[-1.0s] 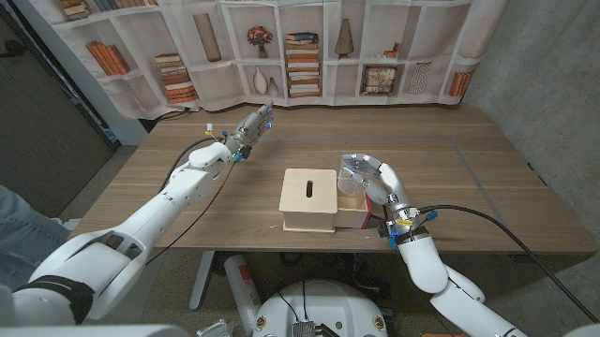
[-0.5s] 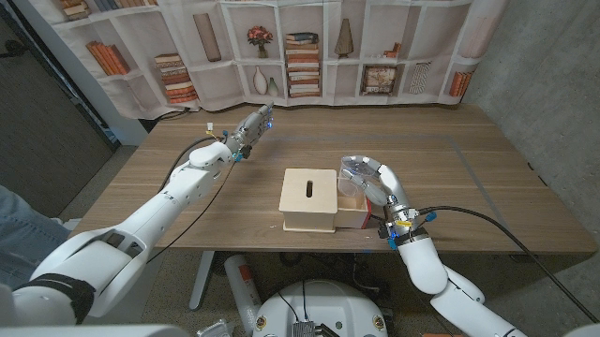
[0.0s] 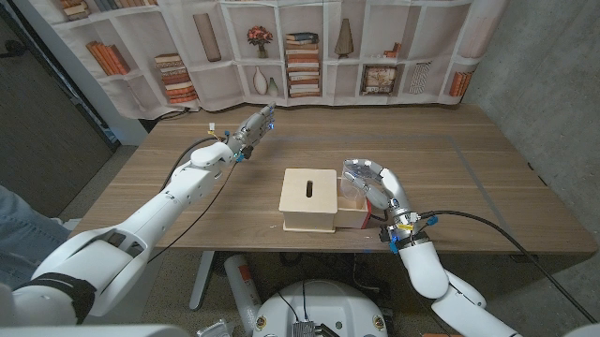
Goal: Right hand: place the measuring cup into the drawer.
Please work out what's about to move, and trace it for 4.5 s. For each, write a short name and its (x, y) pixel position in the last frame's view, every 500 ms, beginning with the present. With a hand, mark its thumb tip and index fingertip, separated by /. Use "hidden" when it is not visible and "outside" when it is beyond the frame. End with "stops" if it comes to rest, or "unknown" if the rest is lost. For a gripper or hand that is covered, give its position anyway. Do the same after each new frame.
clear measuring cup: (354, 180) (353, 180) (351, 181) (350, 181) (350, 181) (349, 183) (348, 195) stops
right robot hand: (345, 173)/(346, 162) (344, 174)/(345, 161) (342, 175)/(344, 159) (341, 176)/(344, 156) (340, 177)/(343, 154) (338, 178)/(343, 154) (337, 179)/(346, 150) stops

